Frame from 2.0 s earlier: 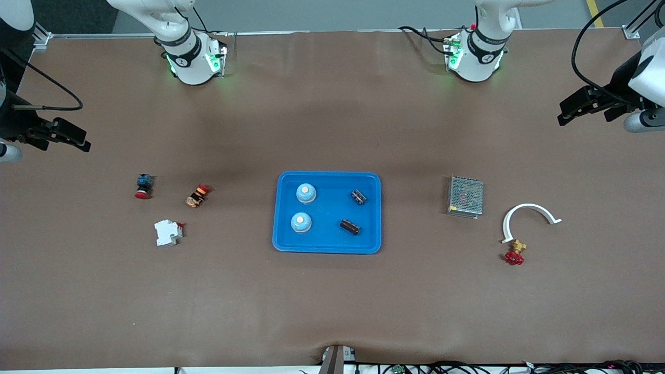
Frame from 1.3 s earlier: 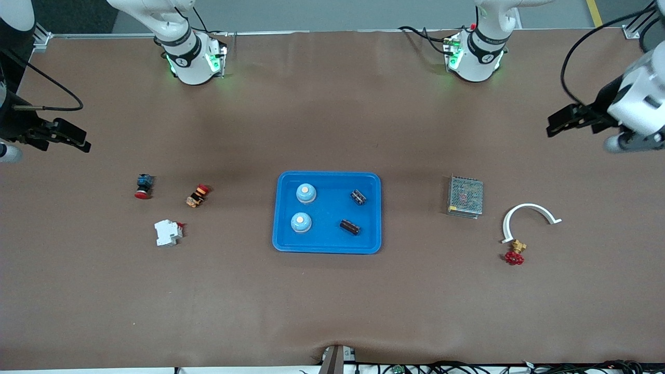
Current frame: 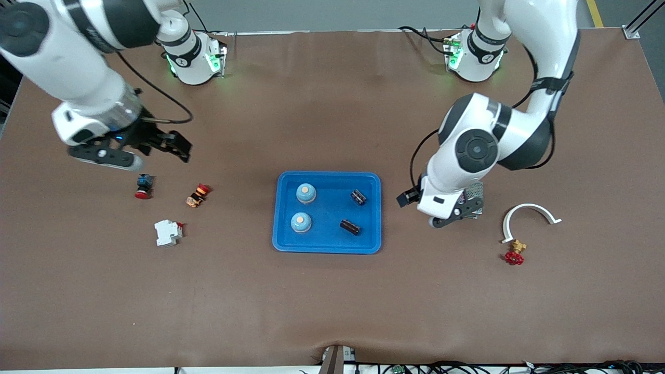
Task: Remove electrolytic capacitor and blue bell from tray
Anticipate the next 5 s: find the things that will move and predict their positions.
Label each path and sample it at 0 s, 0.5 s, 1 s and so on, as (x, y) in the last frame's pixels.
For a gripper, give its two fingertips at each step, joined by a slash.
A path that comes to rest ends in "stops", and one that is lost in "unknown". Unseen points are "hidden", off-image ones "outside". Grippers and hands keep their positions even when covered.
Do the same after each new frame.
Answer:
black electrolytic capacitor with grey stripe: (359, 196) (359, 196) (359, 196) hidden hidden hidden hidden hidden hidden hidden (534, 225)
robot's left gripper: (405, 201)/(433, 188) (378, 211)/(402, 195) (358, 211)/(376, 195) (352, 203)/(367, 191) (354, 200)/(361, 194) (363, 210)/(371, 204) (412, 216)/(420, 209) (465, 225)/(473, 217) (509, 222)/(517, 216) (532, 228)/(539, 222) (535, 231)/(543, 225)
robot's right gripper: (151, 153)/(187, 159) (220, 172)/(254, 175) (256, 184)/(287, 189) (280, 188)/(309, 190) (285, 194)/(312, 194) (291, 191)/(318, 190) (292, 193)/(319, 191) (293, 193)/(319, 191) (297, 193)/(316, 192) (298, 195)/(316, 193) (280, 194)/(300, 191)

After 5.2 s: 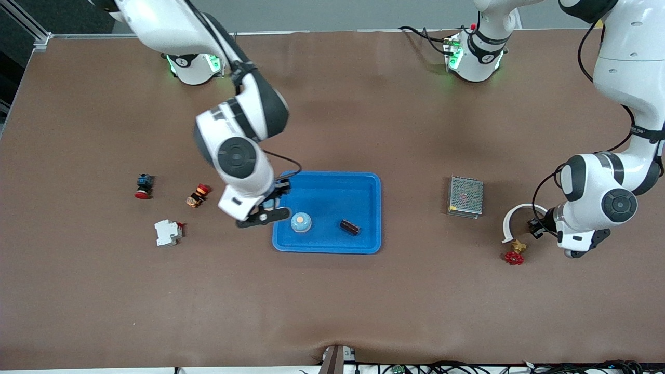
blue bell: hidden hidden (143, 228) (115, 241) (119, 249) (125, 250) (133, 250) (136, 250) (136, 250) (135, 250) hidden
robot's left gripper: (533, 229)/(540, 223) (530, 234)/(545, 222) (510, 241)/(531, 222) (469, 242)/(490, 223) (424, 239)/(444, 218) (379, 238)/(396, 217) (348, 233)/(361, 215) (342, 234)/(352, 220) (344, 232)/(349, 225) (357, 240)/(362, 233) (382, 228)/(388, 220)
robot's right gripper: (257, 200)/(278, 195) (187, 220)/(207, 207) (129, 234)/(147, 217) (104, 251)/(119, 232) (109, 259)/(120, 240) (118, 260)/(127, 242) (128, 259)/(136, 241) (130, 259)/(138, 241) (127, 264)/(140, 239) (119, 267)/(137, 241) (139, 254)/(165, 233)

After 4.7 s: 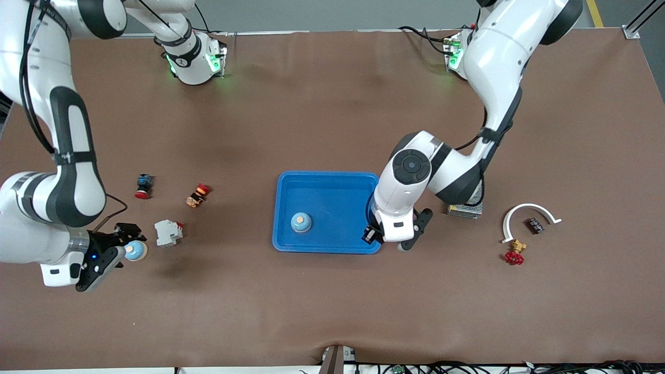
robot's left gripper: (369, 239)/(375, 231) (397, 223)/(403, 215) (458, 206)/(466, 199) (528, 184)/(536, 178) (529, 177)/(537, 172) (515, 185)/(521, 179) (500, 192)/(506, 183) (510, 211)/(526, 189) (525, 226)/(548, 206) (551, 224)/(584, 211) (571, 190)/(614, 181)
robot's right gripper: (121, 264)/(143, 239) (154, 247)/(182, 228) (200, 232)/(231, 222) (236, 229)/(268, 227) (266, 228)/(296, 230) (281, 224)/(308, 225) (283, 224)/(311, 224) (288, 222)/(315, 222) stops

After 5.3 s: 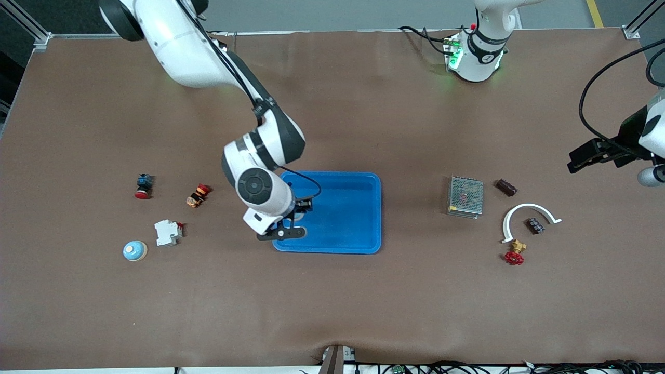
blue bell: (295, 215) (220, 206) (156, 201) (137, 198) (152, 192) (158, 191) (166, 193) stops
robot's left gripper: (571, 169)/(614, 164) (564, 151)/(608, 146) (567, 149)/(610, 144) (567, 149)/(610, 144) (564, 150)/(606, 146) (564, 156)/(607, 151) (567, 156)/(610, 150) (567, 156)/(609, 150) (565, 154)/(607, 148) (562, 149)/(604, 143) (557, 146)/(599, 141)
robot's right gripper: (283, 211)/(303, 209) (205, 200)/(228, 191) (133, 206)/(152, 190) (127, 207)/(144, 191) (144, 199)/(159, 185) (149, 198)/(165, 184) (158, 200)/(173, 187) (163, 201)/(177, 188) (158, 204)/(178, 186) (150, 214)/(171, 195) (115, 223)/(144, 206)

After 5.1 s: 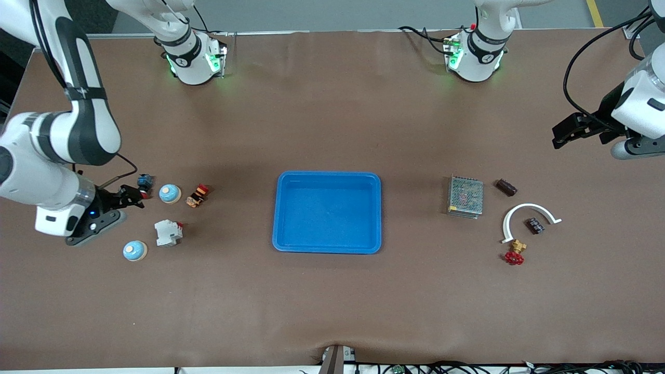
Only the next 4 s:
robot's left gripper: (556, 145)/(599, 141) (556, 145)/(599, 140) (559, 143)/(602, 138) (560, 142)/(603, 137) (562, 142)/(606, 137) (562, 140)/(607, 135) (562, 138)/(606, 133) stops
robot's right gripper: (112, 223)/(141, 206) (98, 201)/(135, 188) (63, 156)/(107, 147) (45, 141)/(87, 141) (21, 147)/(65, 148) (21, 154)/(65, 156) (13, 164)/(58, 166) (8, 152)/(53, 154) (11, 151)/(57, 153)

